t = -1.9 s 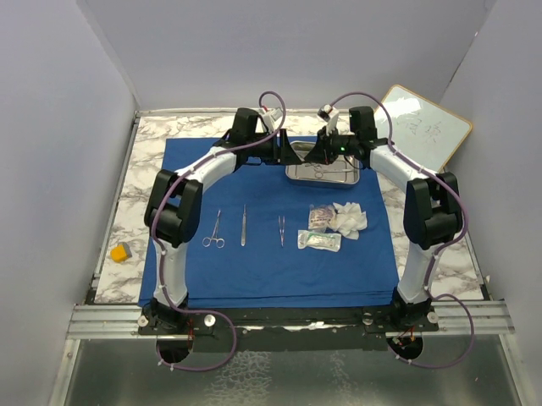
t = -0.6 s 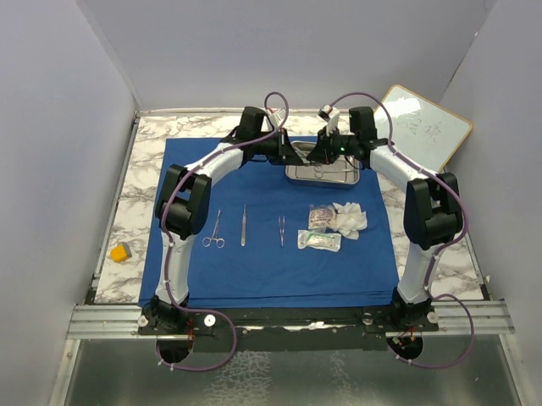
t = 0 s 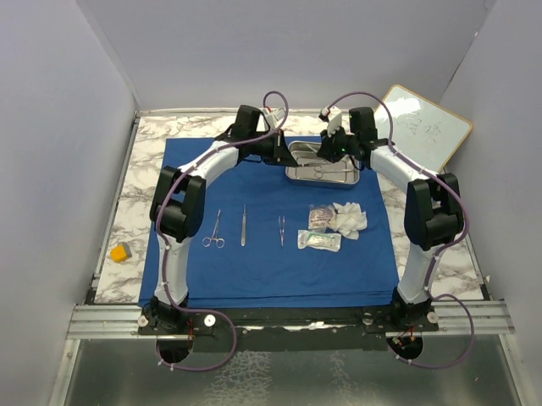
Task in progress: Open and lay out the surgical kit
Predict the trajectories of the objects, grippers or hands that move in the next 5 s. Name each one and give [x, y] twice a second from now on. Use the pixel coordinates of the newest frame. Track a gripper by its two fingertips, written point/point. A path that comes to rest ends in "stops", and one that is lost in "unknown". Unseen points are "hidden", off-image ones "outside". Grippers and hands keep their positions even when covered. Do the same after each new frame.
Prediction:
long steel tweezers: [307, 164] [274, 170] [258, 189] [260, 204] [261, 211] [265, 213] stops
short steel tweezers: [318, 152] [322, 154] [323, 156] [323, 160] [323, 161] [323, 164] [324, 168] stops
robot's left gripper: [295, 164]/[296, 164] [266, 169]/[266, 169] [251, 192]/[251, 193] [256, 205]/[256, 205] [257, 213]/[257, 213] [260, 224]/[262, 225] [260, 216]/[266, 220] [269, 197]/[276, 203] [270, 204]/[277, 209] [272, 207]/[276, 209] [275, 207]/[276, 208]
robot's right gripper: [318, 153]/[319, 153] [323, 156]/[325, 155] [324, 160]/[325, 159] [323, 164]/[325, 163] [324, 165]/[325, 164] stops

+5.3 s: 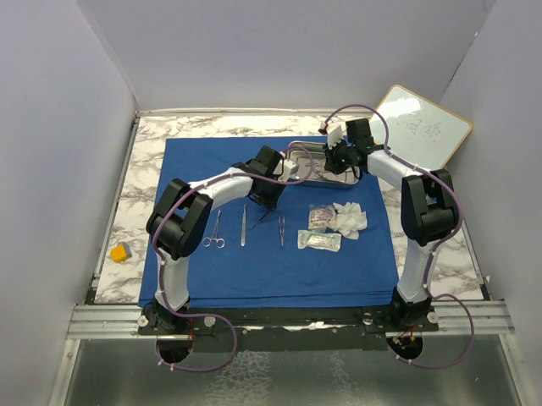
long steel tweezers: [265, 217] [266, 215] [268, 220] [270, 225] [270, 227] [270, 229] [272, 229] stops
short steel tweezers: [324, 169] [324, 169] [324, 169] [324, 169] [324, 169] [324, 169] [324, 169] [324, 169] [324, 169] [318, 153] [295, 177]
robot's left gripper: [274, 208]/[275, 208] [274, 204]/[274, 204] [268, 206]/[268, 206] [271, 214]/[271, 214] [268, 215]/[269, 215] [268, 217]/[269, 217] [270, 217]/[271, 217] [270, 218]/[272, 217] [267, 215]/[275, 214] [253, 185]/[268, 184] [259, 178]/[270, 178]
robot's right gripper: [326, 167]/[327, 166] [327, 167]/[328, 166] [327, 167]/[328, 166] [327, 167]/[328, 166] [327, 167]/[328, 166] [327, 167]/[328, 166] [327, 167]/[328, 166] [327, 167]/[328, 166] [327, 167]/[328, 166] [323, 155]/[324, 154] [296, 181]/[296, 179]

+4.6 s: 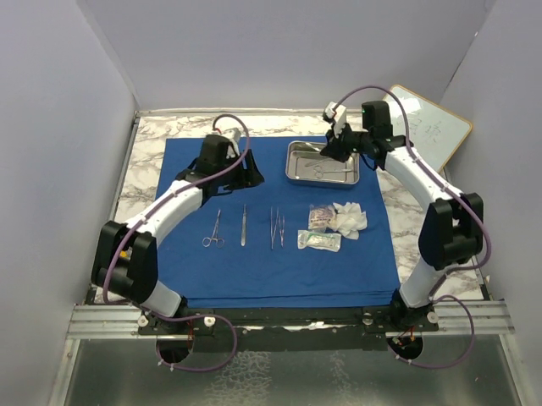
short steel tweezers: [317, 149] [289, 184] [286, 191] [284, 196] [279, 191] [268, 175] [271, 174] [275, 178] [277, 179] [278, 181] [285, 180]
robot's left gripper: [247, 182]/[264, 180] [262, 179]/[271, 179] [271, 187]/[274, 189] [275, 195]/[276, 196] [273, 193]/[274, 193] [260, 175]/[260, 175] [260, 176]/[261, 177] [264, 180]/[264, 181] [265, 181]/[265, 182] [264, 185]/[265, 188] [262, 182]/[266, 193]
robot's right gripper: [320, 152]/[321, 151] [294, 185]/[294, 183] [288, 193]/[287, 191] [286, 197]/[286, 195] [287, 197]/[287, 190] [282, 175]/[289, 164] [295, 174]/[302, 173] [289, 175]/[292, 177] stops

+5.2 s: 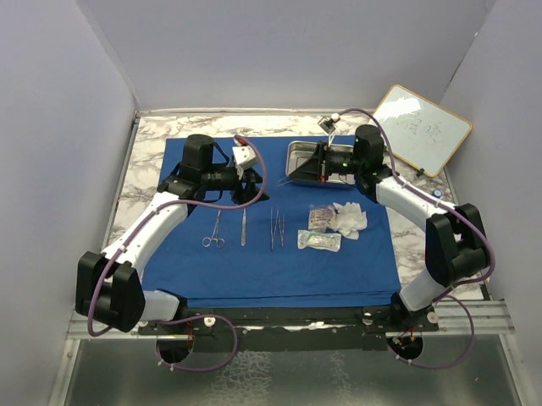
short steel tweezers: [290, 179] [285, 189] [284, 195] [282, 197] [280, 197] [279, 197] [278, 197] [276, 199] [270, 204] [264, 210] [264, 223]
robot's left gripper: [265, 181]/[270, 196] [273, 187]/[279, 202] [272, 186]/[279, 197] [275, 183]/[281, 191] [277, 185]/[282, 192] [278, 190]/[282, 196] [280, 192]/[282, 195] [281, 194]/[281, 195] [276, 201]/[276, 201] [272, 200]/[272, 200] [267, 215]/[267, 215]
robot's right gripper: [289, 176]/[290, 176] [287, 186]/[287, 185] [285, 192]/[285, 191] [283, 193]/[283, 193] [283, 194]/[283, 193] [282, 191]/[282, 191] [282, 192]/[282, 191] [281, 190]/[282, 190] [280, 187]/[281, 185] [303, 178]/[305, 176] [322, 187]/[324, 184]

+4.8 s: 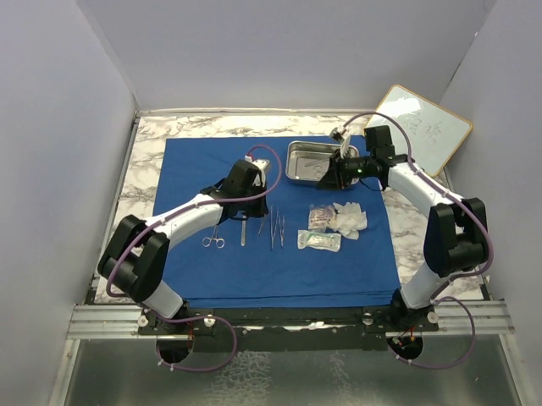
short steel tweezers: [263, 221] [265, 228] [261, 235] stops
robot's left gripper: [267, 212]/[268, 212] [266, 218]/[267, 218] [262, 227]/[262, 227] [263, 225]/[263, 224] [263, 226]/[263, 226] [263, 226]/[263, 226] [262, 226]/[264, 226] [261, 226]/[264, 226] [260, 226]/[264, 225] [258, 223]/[263, 221] [245, 196]/[253, 196]
robot's right gripper: [316, 186]/[319, 184] [324, 186]/[327, 183] [324, 186]/[327, 183] [324, 187]/[327, 184] [324, 187]/[326, 184] [324, 187]/[327, 184] [324, 187]/[327, 184] [324, 187]/[327, 184] [324, 187]/[327, 184] [324, 187]/[327, 184] [330, 174]/[333, 170]

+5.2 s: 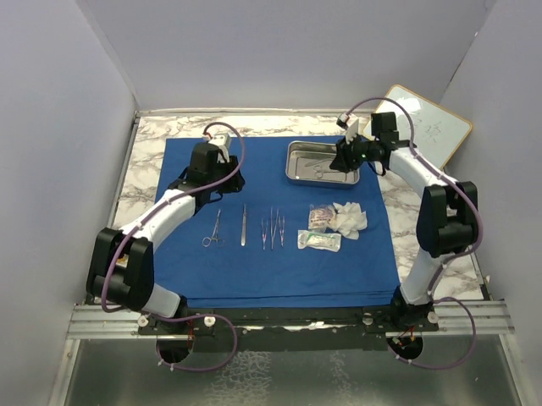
robot's left gripper: [233, 182]/[244, 182] [220, 168]/[237, 175] [220, 177]/[235, 183] stops
robot's right gripper: [330, 166]/[335, 162] [322, 157]/[329, 145] [315, 167]/[320, 154] [313, 173]/[316, 161] [309, 169]/[312, 162] [310, 165]/[313, 161] [305, 167]/[308, 163] [300, 165]/[303, 160] [295, 165]/[300, 155] [289, 167]/[291, 155] [289, 168]/[291, 158]

